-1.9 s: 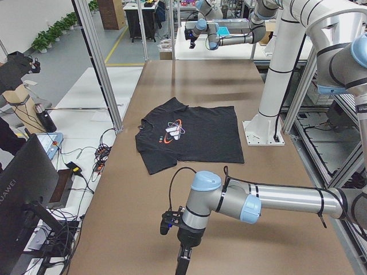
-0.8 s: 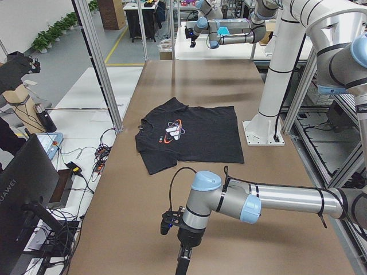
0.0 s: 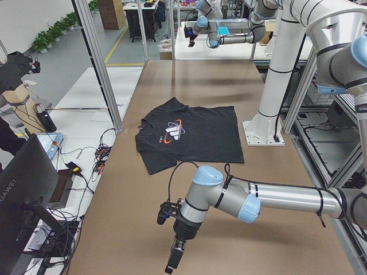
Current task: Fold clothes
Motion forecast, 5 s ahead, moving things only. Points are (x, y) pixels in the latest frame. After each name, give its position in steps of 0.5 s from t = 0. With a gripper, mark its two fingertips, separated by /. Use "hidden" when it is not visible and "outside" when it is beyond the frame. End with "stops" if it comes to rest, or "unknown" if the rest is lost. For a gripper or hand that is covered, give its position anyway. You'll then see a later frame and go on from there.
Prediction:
left gripper: (168, 273)/(170, 269) (167, 272)/(170, 269) (164, 269)/(169, 268) (150, 255)/(154, 254) (136, 241)/(138, 239) (137, 212)/(138, 210) (141, 192)/(142, 190) (144, 184)/(144, 181) (146, 177)/(146, 173) (147, 173)/(147, 170) (147, 168)/(147, 166)
right gripper: (189, 46)/(192, 46) (190, 47)/(194, 47) (191, 49)/(195, 49) (185, 55)/(188, 55) (178, 61)/(180, 60) (174, 76)/(176, 75) (173, 86)/(175, 84) (174, 88)/(176, 87) stops

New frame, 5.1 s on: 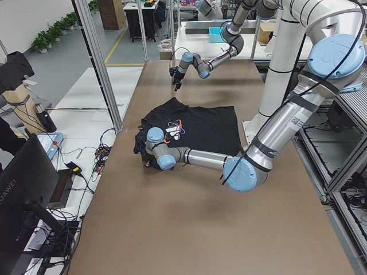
left gripper: (147, 167)/(147, 166) (161, 153)/(162, 151) (175, 138)/(176, 137) (170, 134)/(171, 133) (165, 133)/(166, 131) (165, 133)/(166, 131) (165, 133)/(167, 132) (165, 134)/(166, 133) (162, 136)/(164, 134) (160, 138)/(162, 135) (159, 137)/(161, 134)
right gripper: (175, 91)/(177, 89) (175, 92)/(177, 90) (175, 92)/(178, 90) (174, 93)/(176, 92) (174, 95)/(176, 94) (175, 98)/(177, 97) (176, 99)/(177, 98) (175, 102)/(176, 101) (173, 107)/(174, 106) (171, 111)/(172, 111) (171, 112)/(172, 111)

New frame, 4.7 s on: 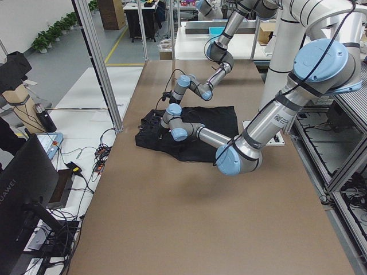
left gripper: (159, 139)/(161, 136) (159, 135)/(161, 132) (159, 131)/(161, 128) (171, 134)/(173, 131) (191, 140)/(192, 137) (210, 146)/(211, 143) (228, 155)/(229, 152) (240, 162)/(241, 158) (242, 163)/(242, 159) stops
right gripper: (170, 113)/(171, 113) (171, 111)/(173, 110) (173, 108)/(175, 107) (182, 106)/(184, 105) (195, 105)/(197, 104) (208, 103)/(210, 102) (217, 102)/(220, 101) (223, 101)/(225, 100) stops

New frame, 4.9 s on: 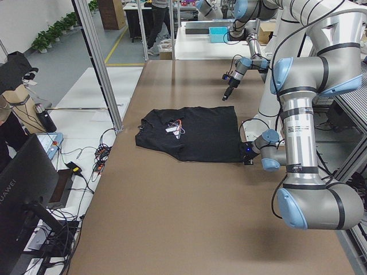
left gripper: (244, 164)/(244, 161) (244, 164)/(243, 161) (243, 163)/(243, 162) (243, 162)/(243, 161) (243, 162)/(243, 160) (243, 161)/(243, 160) (243, 160)/(243, 159) (243, 160)/(243, 159) (243, 160)/(243, 159) (234, 150)/(234, 149) (225, 140)/(225, 138)
right gripper: (222, 100)/(225, 100) (222, 100)/(225, 100) (222, 100)/(225, 100) (222, 100)/(225, 100) (225, 102)/(228, 102) (229, 104)/(231, 104) (232, 106)/(233, 106) (233, 107)/(234, 106) (233, 107)/(235, 106) (230, 101)/(231, 100) (226, 94)/(227, 94)

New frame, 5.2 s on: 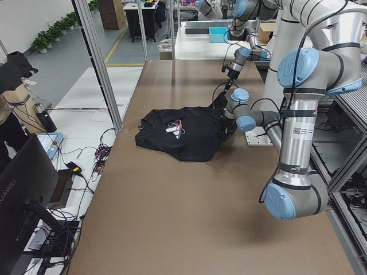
black printed T-shirt: (187, 131) (195, 131) (202, 131) (210, 132) (206, 131) (202, 130) (197, 130) (195, 130) stops
left gripper: (221, 135)/(221, 133) (228, 135)/(229, 133) (236, 134)/(236, 133) (243, 134)/(244, 132) (221, 134)/(222, 133) (196, 134)/(197, 133) (171, 135)/(173, 134) (168, 135)/(171, 135) (170, 136)/(173, 136) (182, 142)/(185, 141) (198, 149)/(202, 149)
right gripper: (225, 92)/(226, 92) (232, 90)/(234, 90) (240, 89)/(241, 89) (248, 88)/(249, 88) (234, 89)/(235, 89) (219, 89)/(220, 89) (203, 90)/(204, 90) (200, 93)/(202, 93) (199, 96)/(201, 95) stops

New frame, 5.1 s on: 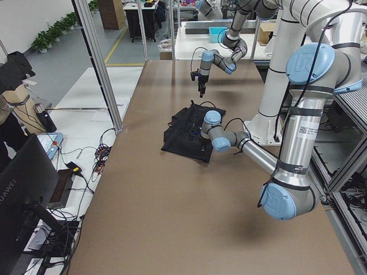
black printed T-shirt: (193, 132) (193, 132) (193, 132) (192, 132) (188, 134) (184, 135) (179, 136) (175, 136) stops
left gripper: (201, 151)/(205, 150) (202, 154)/(205, 154) (203, 158)/(206, 157) (201, 160)/(202, 160) (178, 159)/(179, 159) (160, 156)/(162, 156) (147, 151)/(149, 151) (137, 148)/(139, 147) (140, 150)/(142, 149) (143, 152)/(146, 152) (144, 152)/(147, 152)
right gripper: (200, 97)/(202, 97) (200, 98)/(203, 97) (201, 98)/(203, 97) (201, 98)/(203, 97) (201, 98)/(203, 97) (201, 99)/(204, 98) (201, 99)/(204, 98) (201, 101)/(203, 100) (197, 107)/(200, 107) (194, 113)/(196, 113) (196, 116)/(199, 116)

